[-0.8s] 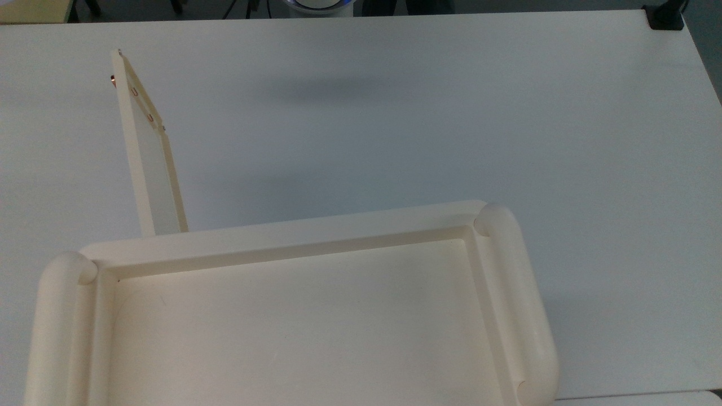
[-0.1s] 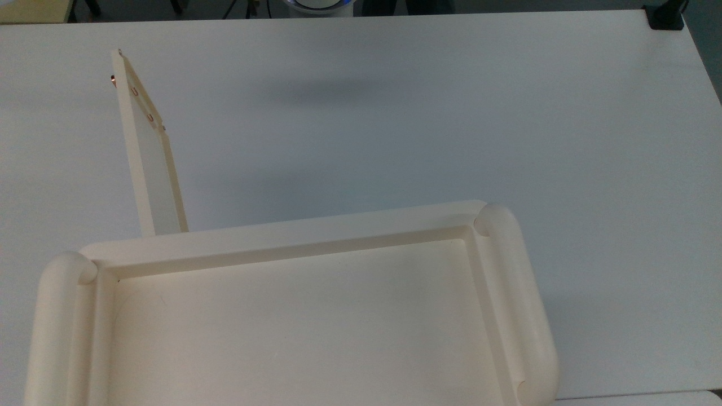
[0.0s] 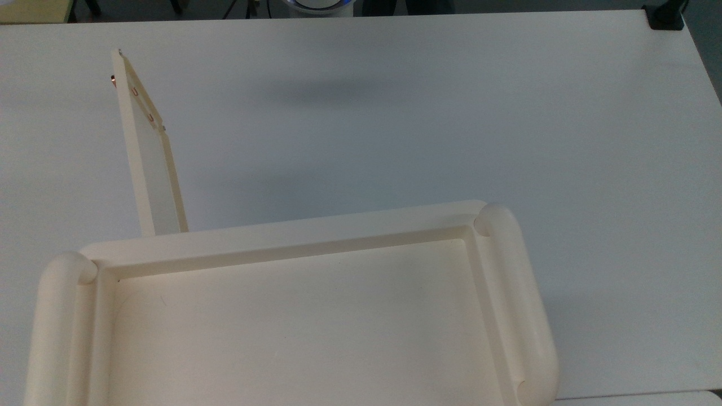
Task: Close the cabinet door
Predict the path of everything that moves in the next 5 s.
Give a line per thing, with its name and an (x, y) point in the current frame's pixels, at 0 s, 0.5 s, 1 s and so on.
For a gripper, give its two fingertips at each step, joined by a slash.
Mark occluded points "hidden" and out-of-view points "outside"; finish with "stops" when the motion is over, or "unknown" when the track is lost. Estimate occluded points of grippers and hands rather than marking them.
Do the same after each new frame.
cream cabinet door: (153, 165) (153, 165) (153, 165) (153, 165) (153, 165) (153, 165) (153, 165) (166, 164) (216, 166) (274, 198) (314, 239)
black two-finger gripper: outside outside outside (230, 23)/(236, 23) (183, 33)/(191, 32) (114, 51)/(126, 48) (80, 88)/(92, 86) (104, 121)/(115, 118) (186, 136)/(198, 134) (269, 153)/(280, 151) (330, 180)/(341, 179)

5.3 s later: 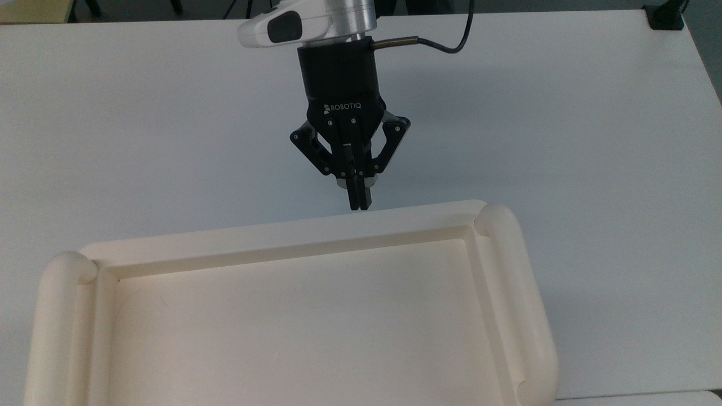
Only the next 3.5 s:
black two-finger gripper: (354, 209)/(365, 208) (383, 218)/(398, 217) (384, 236)/(403, 233) (372, 238)/(393, 235) (334, 197)/(358, 194) (299, 106)/(325, 105) (297, 33)/(328, 24) (289, 12)/(321, 0)

